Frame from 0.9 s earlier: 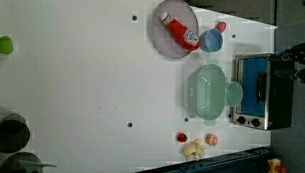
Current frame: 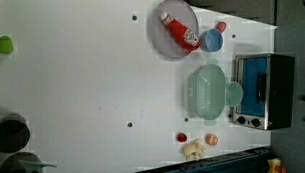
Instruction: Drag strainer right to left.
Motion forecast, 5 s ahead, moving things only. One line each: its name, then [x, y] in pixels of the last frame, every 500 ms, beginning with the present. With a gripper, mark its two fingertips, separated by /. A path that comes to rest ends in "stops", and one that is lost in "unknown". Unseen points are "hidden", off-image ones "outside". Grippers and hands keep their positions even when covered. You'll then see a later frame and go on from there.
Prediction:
green oval strainer: [206, 92] [206, 92] [206, 92] [206, 92] [201, 94] [192, 94] [181, 91] [171, 93] [162, 94] [150, 91] [139, 93]
black two-finger gripper: outside outside outside [198, 79]/[197, 100] [192, 86]/[193, 106] [182, 86]/[182, 107] [170, 82]/[171, 103] [160, 83]/[162, 105] [149, 81]/[151, 105] [136, 76]/[138, 101] [123, 78]/[125, 103]

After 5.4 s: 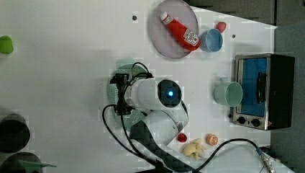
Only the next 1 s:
green oval strainer: [129, 97] [122, 97] [122, 97]
black two-finger gripper: [111, 81]/[114, 107] [103, 81]/[107, 108] [136, 93]/[144, 117]

